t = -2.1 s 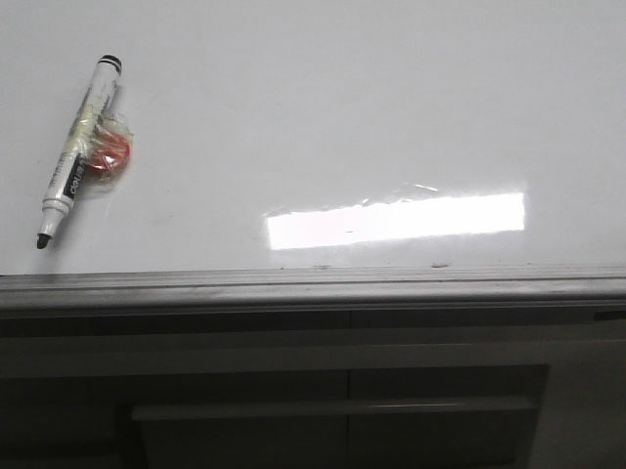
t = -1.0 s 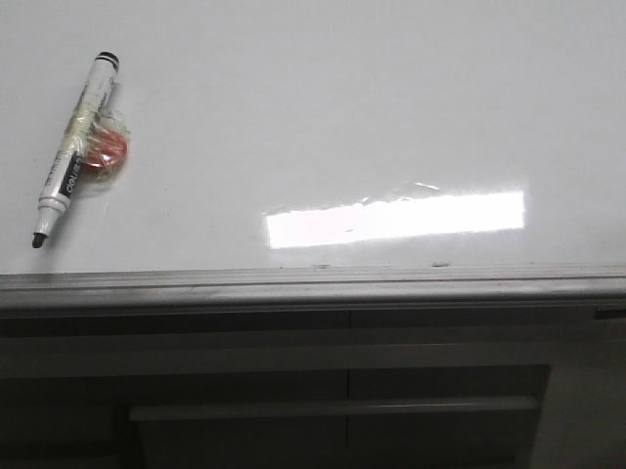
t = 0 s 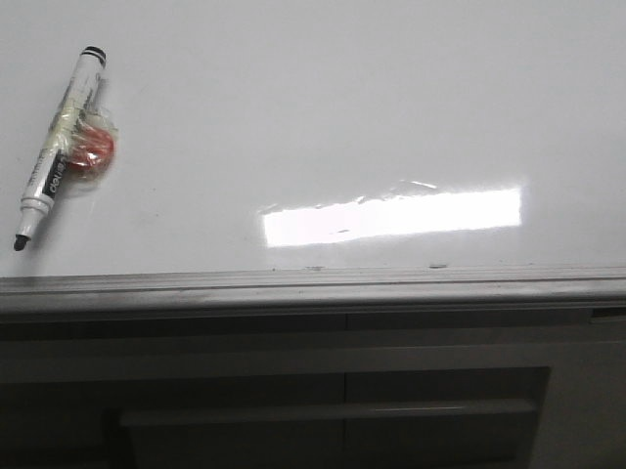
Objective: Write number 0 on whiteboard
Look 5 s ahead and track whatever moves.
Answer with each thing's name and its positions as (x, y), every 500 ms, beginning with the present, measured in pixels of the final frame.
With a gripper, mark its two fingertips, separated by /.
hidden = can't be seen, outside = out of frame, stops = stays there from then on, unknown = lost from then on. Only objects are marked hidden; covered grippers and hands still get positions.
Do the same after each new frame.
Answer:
marker with taped red magnet: (66, 148) (76, 147) (86, 147) (96, 147) (137, 37) (95, 22) (83, 29) (64, 15) (64, 12) (80, 25) (99, 41)
left gripper: outside outside outside (119, 225)/(80, 233) (136, 158)/(95, 149) (68, 249)/(101, 175) (59, 252)/(104, 171) (54, 244)/(106, 161) (61, 242)/(112, 158) (59, 259)/(107, 177) (68, 285)/(99, 212)

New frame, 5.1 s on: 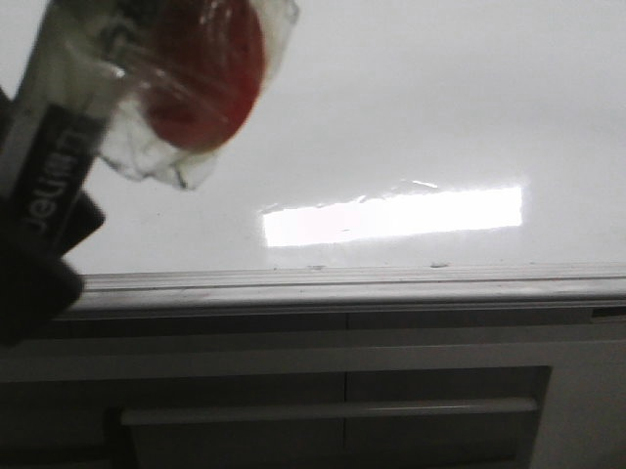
marker with taped red magnet: (103, 44) (377, 2) (429, 2) (440, 24) (421, 26) (404, 39) (377, 84) (350, 129) (384, 159) (438, 160) (467, 100)
right gripper: outside outside outside outside (414, 10)/(434, 7) (398, 25)/(419, 22) (369, 67)/(391, 59) (340, 109)/(364, 96) (379, 141)/(399, 125) (439, 142)/(458, 125) (470, 78)/(489, 64)

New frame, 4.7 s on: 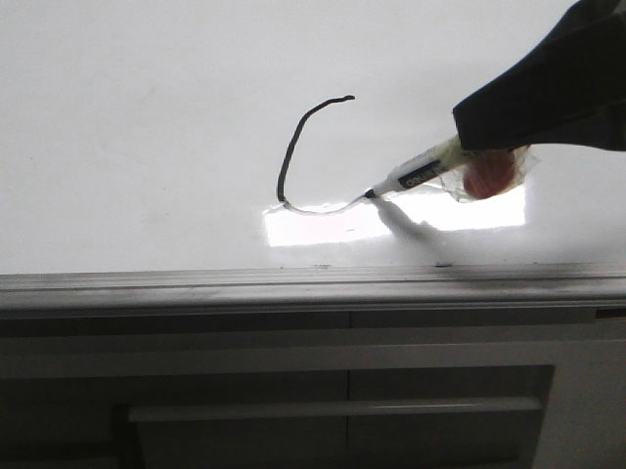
marker with taped red magnet: (460, 151) (461, 76) (426, 50) (413, 70) hidden hidden hidden hidden hidden (24, 0) (114, 21)
right gripper: (462, 132)/(481, 115) (464, 53)/(482, 40) (426, 28)/(446, 15) (415, 49)/(434, 34) outside outside outside outside outside outside outside

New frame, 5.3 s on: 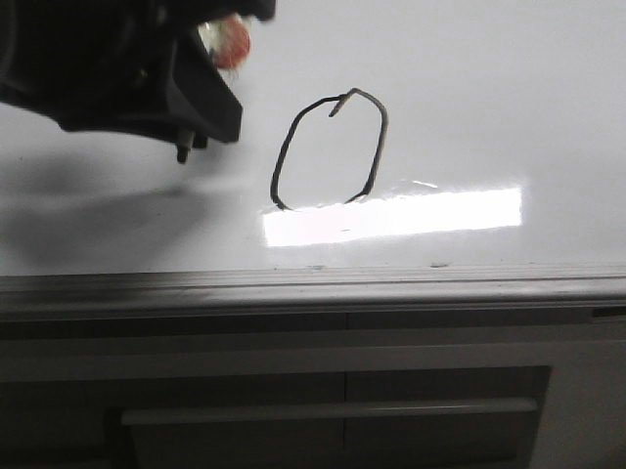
marker with taped red magnet: (203, 41) (201, 85) (195, 91) (195, 104) (199, 125) (199, 125) (199, 125) (199, 125) (199, 125) (201, 125) (207, 124)
left gripper: (233, 129)/(196, 139) (229, 167)/(194, 176) (224, 170)/(191, 180) (236, 157)/(188, 170) (251, 141)/(164, 166) (233, 81)/(103, 119) (203, 16)/(59, 51) outside outside outside outside

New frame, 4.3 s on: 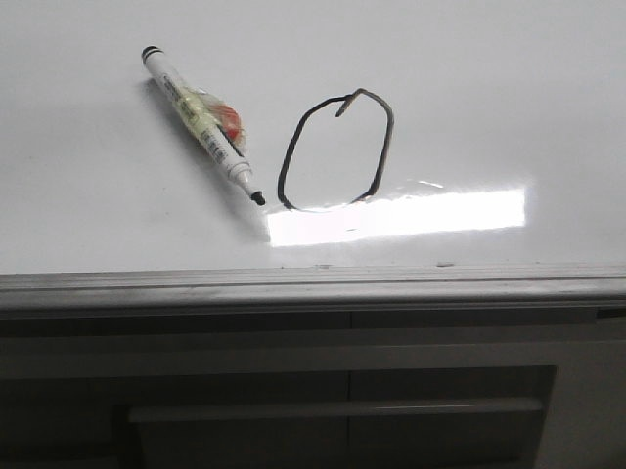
marker with taped red magnet: (199, 125) (204, 125) (210, 124) (211, 124) (211, 124) (211, 124) (211, 124) (209, 124) (205, 125) stops

